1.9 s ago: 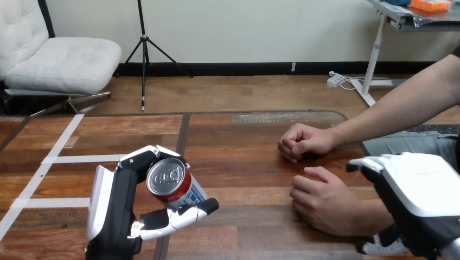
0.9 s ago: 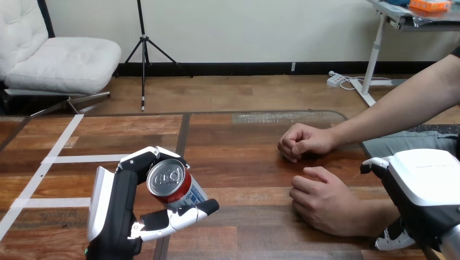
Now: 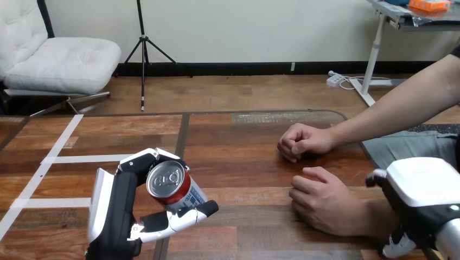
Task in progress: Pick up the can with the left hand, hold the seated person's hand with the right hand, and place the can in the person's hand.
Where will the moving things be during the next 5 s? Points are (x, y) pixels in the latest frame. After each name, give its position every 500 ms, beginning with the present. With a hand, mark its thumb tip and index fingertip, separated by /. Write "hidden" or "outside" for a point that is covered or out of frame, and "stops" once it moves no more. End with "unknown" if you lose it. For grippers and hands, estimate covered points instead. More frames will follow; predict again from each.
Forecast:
red and white can: (177, 191) (175, 191) (174, 192) (174, 192) (174, 192) (173, 193) (173, 195) (172, 197) stops
left robot hand: (216, 205)/(189, 169) (215, 205)/(188, 169) (214, 206)/(187, 170) (214, 207)/(187, 171) (214, 206)/(186, 171) (213, 207)/(185, 172) (212, 210)/(184, 174) (212, 212)/(184, 176) stops
right robot hand: (385, 254)/(367, 184) (380, 256)/(365, 190) (377, 256)/(361, 192) (376, 258)/(359, 198) (374, 259)/(357, 200) (374, 256)/(357, 201) (374, 250)/(359, 201) (376, 247)/(362, 201) (379, 247)/(366, 200) (382, 246)/(370, 199) (379, 245)/(369, 196)
human hand on the right: (303, 169)/(292, 182) (302, 171)/(291, 182) (301, 171)/(290, 184) (298, 174)/(288, 187) (296, 175)/(287, 188) stops

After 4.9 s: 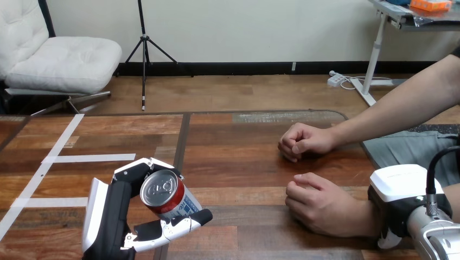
red and white can: (172, 199) (172, 199) (172, 199) (173, 199) (174, 198) (178, 191) (188, 173) (202, 149) (230, 128) (274, 114) (301, 117)
left robot hand: (211, 214)/(183, 178) (211, 214)/(183, 178) (211, 214)/(183, 178) (212, 214)/(184, 178) (213, 213)/(185, 177) (217, 207)/(190, 171) (226, 190)/(201, 154) (239, 166)/(215, 131) (265, 147)/(244, 110) (311, 138)/(292, 96) (340, 145)/(323, 99)
right robot hand: (380, 245)/(369, 197) (375, 245)/(366, 192) (371, 243)/(365, 189) (368, 240)/(363, 184) (365, 236)/(362, 180) (363, 232)/(360, 175) (360, 227)/(356, 169) (356, 223)/(352, 163) (354, 219)/(349, 157) (352, 212)/(348, 150) (351, 207)/(347, 145)
human hand on the left: (294, 150)/(295, 157) (293, 150)/(295, 157) (293, 150)/(295, 157) (293, 150)/(295, 156) (292, 149)/(294, 156) (292, 149)/(294, 154) (293, 149)/(293, 153) (292, 149)/(292, 152) (292, 147)/(289, 148) outside outside
human hand on the right: (295, 177)/(287, 189) (292, 179)/(285, 190) (293, 175)/(282, 187) (288, 172)/(275, 185) (283, 169)/(267, 183) (277, 164)/(257, 187) (269, 157)/(244, 199) (262, 151)/(231, 213) (270, 145)/(224, 202) (277, 134)/(227, 180) (273, 127)/(234, 174)

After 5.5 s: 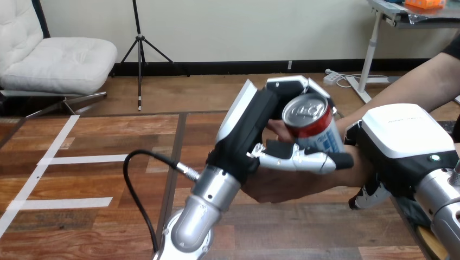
red and white can: (313, 129) (307, 141) (304, 143) (296, 141) (279, 136) (252, 130) (234, 133) (234, 136) (236, 140) (238, 145) (240, 147)
left robot hand: (352, 160)/(336, 111) (346, 170)/(328, 124) (343, 172)/(325, 126) (335, 169)/(317, 124) (317, 161)/(299, 118) (290, 153)/(271, 113) (272, 151)/(249, 114) (272, 155)/(249, 118) (273, 160)/(252, 124) (275, 165)/(254, 130) (276, 167)/(256, 132)
right robot hand: (351, 205)/(346, 142) (348, 205)/(343, 146) (349, 205)/(342, 147) (349, 206)/(342, 148) (349, 207)/(341, 149) (349, 208)/(341, 150) (347, 208)/(340, 148) (345, 208)/(338, 149) (344, 207)/(336, 150) (342, 207)/(335, 151) (341, 209)/(334, 153)
human hand on the right: (268, 123)/(239, 179) (271, 135)/(238, 188) (273, 141)/(238, 188) (276, 140)/(237, 185) (283, 131)/(235, 182) (280, 124)/(234, 175) (276, 109)/(233, 168) (270, 112)/(230, 171) (263, 119)/(230, 176) (257, 125)/(230, 180) (256, 128)/(231, 182)

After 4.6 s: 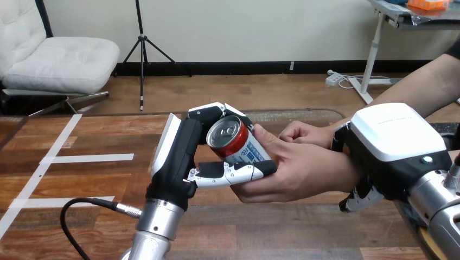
red and white can: (239, 146) (240, 147) (241, 148) (242, 149) (243, 150) (245, 152) (249, 152) (253, 150) (254, 148) stops
left robot hand: (275, 166)/(254, 131) (277, 167)/(256, 132) (277, 169)/(257, 133) (278, 169)/(257, 134) (280, 171)/(259, 135) (279, 173)/(260, 137) (280, 177)/(259, 123) (281, 181)/(256, 106) (283, 181)/(250, 97) stops
right robot hand: (341, 207)/(334, 151) (341, 210)/(333, 153) (341, 210)/(334, 154) (341, 211)/(334, 155) (342, 212)/(335, 156) (344, 214)/(335, 158) (346, 214)/(335, 158) (348, 215)/(336, 157) (350, 215)/(335, 148) (351, 217)/(333, 143) (351, 216)/(332, 141)
human hand on the right: (256, 126)/(230, 181) (256, 129)/(231, 182) (256, 130)/(231, 183) (257, 131)/(232, 184) (259, 133)/(233, 185) (261, 136)/(235, 186) (266, 136)/(235, 177) (271, 134)/(235, 167) (272, 133)/(236, 165) stops

